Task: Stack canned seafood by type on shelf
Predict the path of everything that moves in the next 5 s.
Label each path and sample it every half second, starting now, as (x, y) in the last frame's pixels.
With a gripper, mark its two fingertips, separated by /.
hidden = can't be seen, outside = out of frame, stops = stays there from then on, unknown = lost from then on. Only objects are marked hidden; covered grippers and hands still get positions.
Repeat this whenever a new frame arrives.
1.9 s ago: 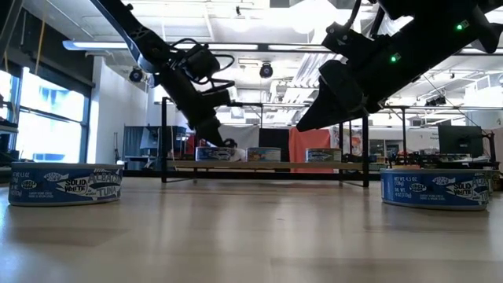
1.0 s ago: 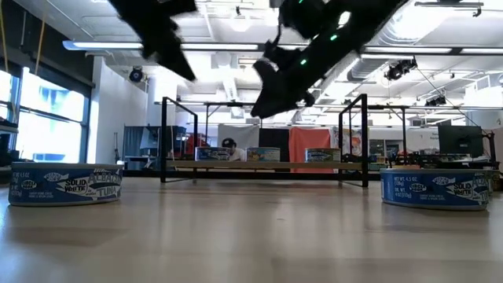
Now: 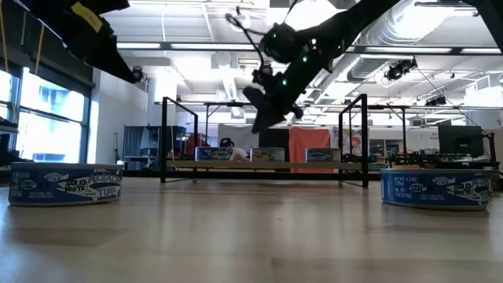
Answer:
robot's left gripper: (135, 80)/(135, 80) (132, 76)/(132, 76) (134, 70)/(135, 70) (135, 70)/(135, 70) (134, 71)/(134, 71) (143, 76)/(143, 76) (132, 105)/(141, 115) (151, 122)/(155, 131) (157, 117)/(160, 121) (172, 120)/(172, 123) (175, 122)/(173, 124)
robot's right gripper: (253, 131)/(253, 131) (249, 117)/(249, 117) (261, 148)/(261, 148) (253, 142)/(253, 142) (237, 114)/(237, 114) (354, 80)/(355, 80) (375, 101)/(393, 98) (389, 119)/(398, 112) (389, 105)/(393, 106) (363, 105)/(369, 108) (345, 110)/(351, 114)

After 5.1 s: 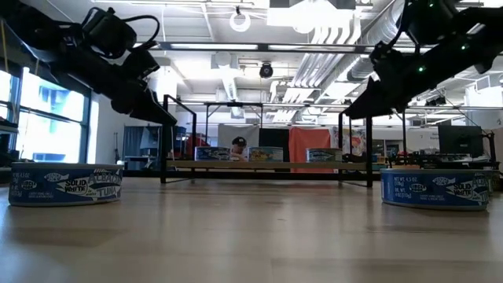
black-framed wooden shelf: (266, 141) (266, 141) (261, 140) (256, 140) (254, 140) (254, 141) (248, 141) stops
blue tuna can: (212, 154) (211, 154) (207, 154) (202, 154) (202, 154) (202, 154) (197, 154) stops
light blue and yellow can: (266, 155) (266, 155) (260, 155) (255, 155) (254, 155) (254, 155) (248, 155) stops
green seafood can: (324, 156) (323, 156) (317, 156) (311, 156) (310, 156) (310, 156) (304, 156) stops
robot's left gripper: (175, 122)/(174, 124) (165, 131)/(165, 136) (158, 131)/(159, 138) (157, 130)/(158, 138) (158, 129)/(160, 136) (160, 139)/(162, 146) (154, 137)/(157, 147) (152, 111)/(157, 118) (146, 78)/(153, 78) (158, 75)/(164, 74) (161, 111)/(165, 110)
robot's right gripper: (344, 115)/(350, 118) (331, 129)/(338, 131) (320, 134)/(327, 136) (318, 134)/(327, 136) (319, 137)/(330, 139) (328, 148)/(338, 149) (335, 155)/(345, 156) (374, 152)/(386, 152) (378, 121)/(392, 126) (329, 71)/(333, 76) (319, 110)/(322, 111)

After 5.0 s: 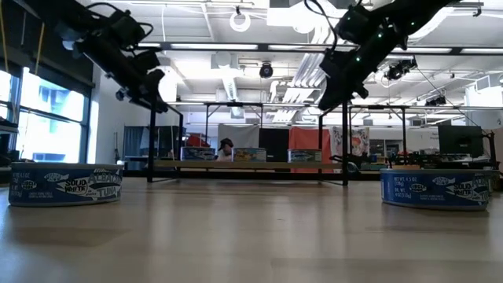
blue albacore tuna can: (66, 185) (66, 185) (66, 185) (66, 185) (66, 185) (76, 185) (101, 184) (126, 184) (136, 180) (144, 177) (167, 178)
robot's left gripper: (161, 111)/(165, 110) (169, 113)/(173, 113) (169, 62)/(171, 62) (164, 11)/(164, 11) (118, 62)/(118, 62) (95, 109)/(88, 105) (64, 142)/(36, 138) (105, 176)/(75, 183) (138, 151)/(126, 159) (161, 154)/(157, 161) (173, 174)/(173, 174)
robot's right gripper: (319, 110)/(322, 111) (321, 105)/(323, 106) (283, 35)/(284, 37) outside outside (263, 70)/(263, 73) (213, 79)/(214, 92) (250, 57)/(249, 69) (218, 107)/(227, 115) (196, 102)/(207, 112) (204, 99)/(214, 107)

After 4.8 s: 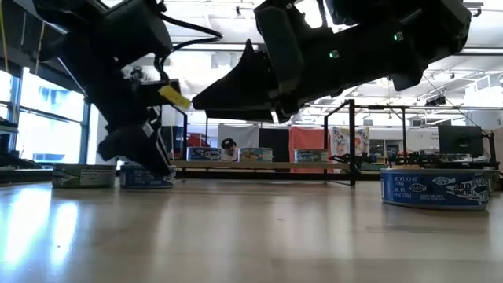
blue albacore tuna can: (148, 177) (189, 177) (200, 171) (201, 157) (202, 147) (207, 152) (212, 157) (215, 160) (211, 160) (205, 160) (211, 100)
robot's left gripper: (164, 174)/(163, 179) (194, 159)/(194, 159) (199, 153)/(199, 153) (208, 132)/(208, 132) (205, 92)/(201, 93) (228, 122)/(219, 133) (225, 121)/(218, 128) (229, 127)/(223, 138) (226, 136)/(218, 148) (213, 152)/(209, 157) (223, 94)/(221, 93)
robot's right gripper: (196, 104)/(207, 112) (238, 110)/(242, 109) (233, 177)/(230, 155) (217, 175)/(217, 158) (217, 151)/(220, 146) (225, 163)/(227, 160) (229, 166)/(232, 164) (228, 164)/(231, 163) (226, 163)/(228, 162) (251, 191)/(255, 188) (261, 159)/(264, 165)

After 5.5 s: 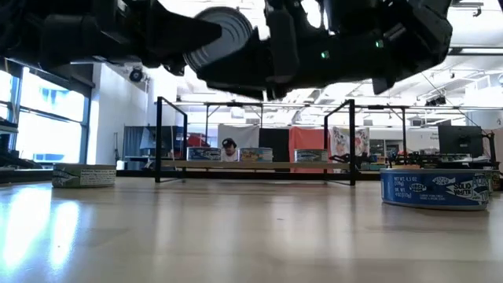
blue albacore tuna can: (218, 41) (212, 59) (215, 84) (216, 90) (194, 96) (211, 97) (208, 121) (205, 134) stops
robot's left gripper: (224, 39)/(220, 31) (220, 46)/(214, 40) (221, 59)/(210, 59) (235, 81)/(225, 87) (207, 85)/(202, 91) (215, 87)/(216, 95) (214, 113)/(214, 120) (210, 127)/(209, 135) (210, 123)/(208, 139) (210, 122)/(207, 139) (213, 117)/(210, 125)
robot's right gripper: (198, 73)/(207, 83) (206, 74)/(212, 77) (212, 107)/(217, 108) (213, 113)/(219, 113) (238, 131)/(246, 128) (240, 148)/(250, 148) (235, 146)/(246, 146) stops

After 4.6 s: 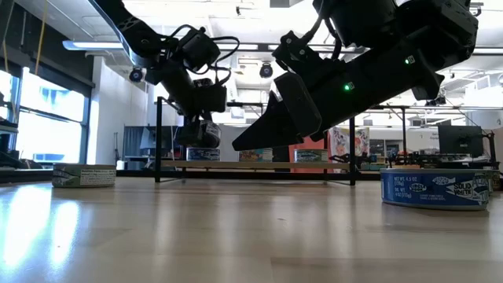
blue albacore tuna can: (204, 135) (203, 130) (199, 124) (197, 141) (198, 145) (198, 149) (198, 153) stops
robot's left gripper: (210, 122)/(206, 139) (216, 108)/(213, 117) (206, 111)/(203, 121) (203, 131)/(200, 142) (200, 130)/(197, 147) (196, 138)/(194, 154) (194, 130)/(194, 146) (220, 114)/(222, 124) (221, 96)/(222, 98) (171, 120)/(171, 124) (149, 122)/(154, 126)
robot's right gripper: (235, 146)/(246, 145) (235, 146)/(246, 146) (236, 147)/(246, 147) (235, 146)/(246, 146) (236, 147)/(246, 147) (236, 147)/(246, 147) (236, 147)/(247, 147) (243, 134)/(254, 134) (278, 93)/(286, 100) (241, 119)/(244, 120) (251, 148)/(251, 148)

